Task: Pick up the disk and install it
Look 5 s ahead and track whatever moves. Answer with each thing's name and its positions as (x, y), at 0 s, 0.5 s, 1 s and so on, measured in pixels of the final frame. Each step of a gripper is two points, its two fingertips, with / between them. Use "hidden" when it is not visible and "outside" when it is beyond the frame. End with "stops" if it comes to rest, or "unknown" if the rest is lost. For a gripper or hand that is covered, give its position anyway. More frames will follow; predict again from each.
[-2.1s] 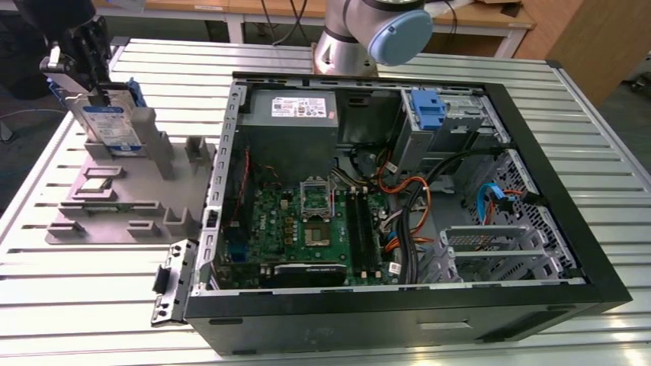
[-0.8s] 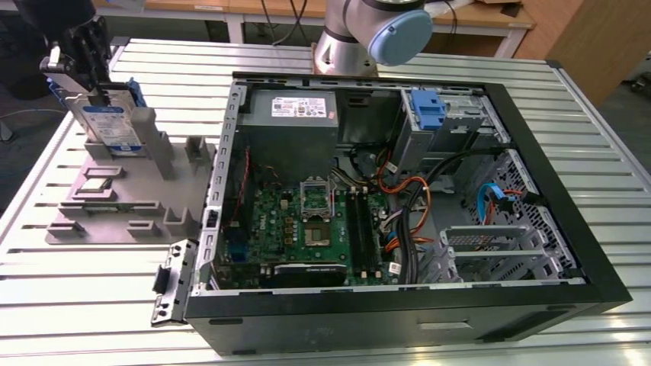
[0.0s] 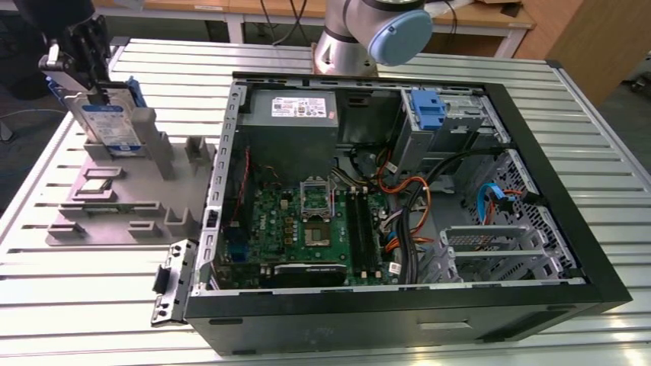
hard disk in blue caddy: (111, 123) (108, 117) (105, 112) (102, 106) (99, 101) (97, 98) (97, 98) (96, 97) stops
robot gripper: (99, 104)/(103, 94) (95, 98)/(99, 88) (92, 92)/(96, 82) (89, 86)/(93, 76) (86, 81)/(90, 70) (84, 78)/(88, 68) (83, 77)/(87, 67) (82, 76)/(86, 66) (81, 75)/(85, 65) stops

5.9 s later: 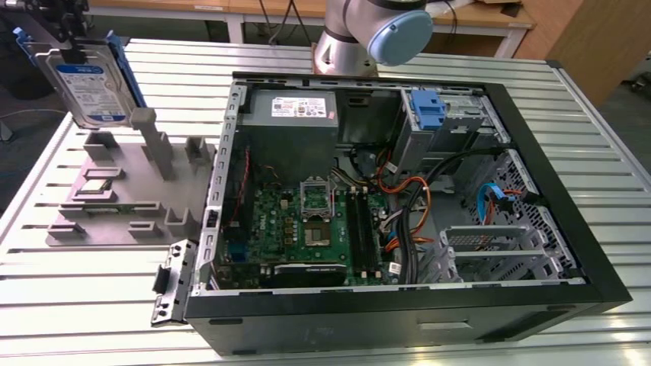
hard disk in blue caddy: (90, 84) (87, 79) (85, 75) (83, 70) (79, 61) (76, 56) (74, 53) (73, 51) stops
robot gripper: (74, 63)/(78, 53) (70, 57)/(75, 47) (67, 52)/(72, 42) (64, 47)/(69, 37) (59, 37)/(64, 26) (55, 30)/(60, 20) (52, 26)/(57, 16) (51, 24)/(56, 14) (50, 23)/(55, 12) stops

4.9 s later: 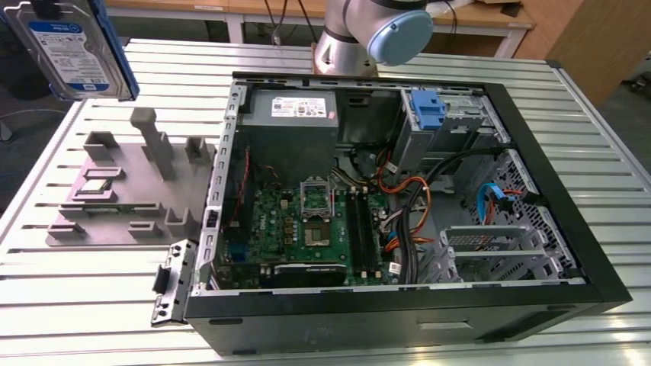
hard disk in blue caddy: (71, 47) (72, 46) (73, 44) (73, 42) (71, 38) (70, 34) (68, 30) (67, 28) stops

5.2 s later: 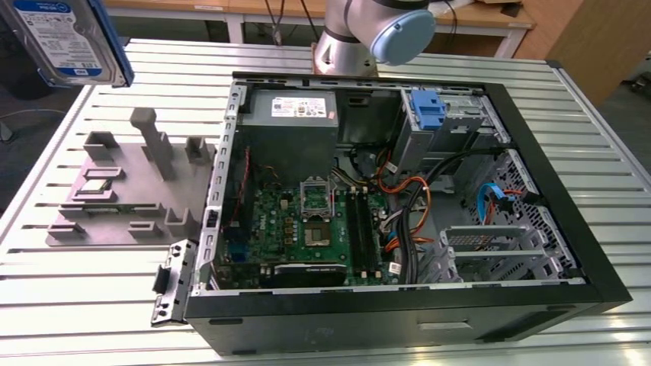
hard disk in blue caddy: (62, 28) (59, 17) (57, 14) (60, 13) (68, 13) (77, 14) (87, 14) (91, 14) (94, 14) stops

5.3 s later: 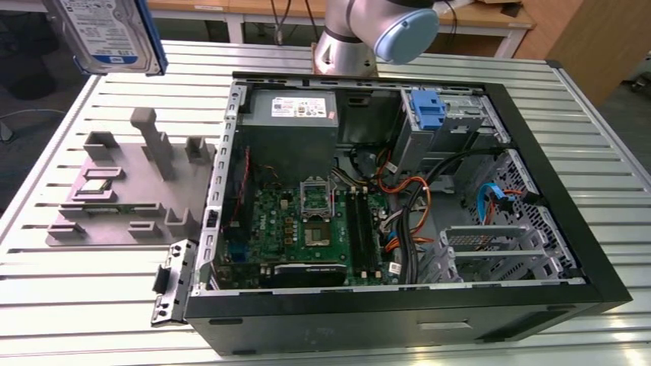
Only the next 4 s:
hard disk in blue caddy: (100, 14) (112, 15) (118, 16) (119, 19) (116, 24) (121, 26) (128, 28) (135, 29) (145, 30)

